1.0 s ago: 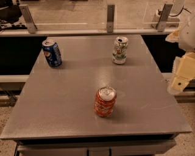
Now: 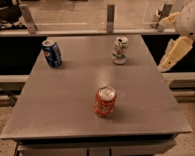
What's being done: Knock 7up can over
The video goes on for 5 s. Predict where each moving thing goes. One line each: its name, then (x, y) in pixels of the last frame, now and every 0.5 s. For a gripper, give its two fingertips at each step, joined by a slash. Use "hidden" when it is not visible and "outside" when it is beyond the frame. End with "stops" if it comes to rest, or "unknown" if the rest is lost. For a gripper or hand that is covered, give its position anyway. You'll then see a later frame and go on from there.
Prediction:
white and green 7up can: (120, 51) (120, 51) (120, 51) (120, 51) (120, 51) (120, 49) (120, 47) (120, 45) (120, 42) (110, 52) (110, 59)
robot gripper: (161, 69)/(160, 23) (140, 57)/(148, 19) (130, 54)/(140, 24) (124, 54)/(134, 30) (118, 55)/(126, 35) (115, 51)/(121, 38) (114, 49)/(118, 39) (114, 48)/(115, 37) (114, 48)/(113, 35) (105, 61)/(104, 49) (108, 69)/(105, 57)

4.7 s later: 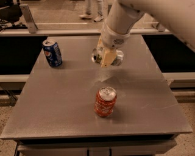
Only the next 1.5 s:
white and green 7up can: (108, 57) (112, 60) (115, 62) (110, 58)
robot gripper: (104, 66)/(102, 55) (109, 71)/(106, 59) (114, 73)/(110, 61) (118, 75)/(105, 57)

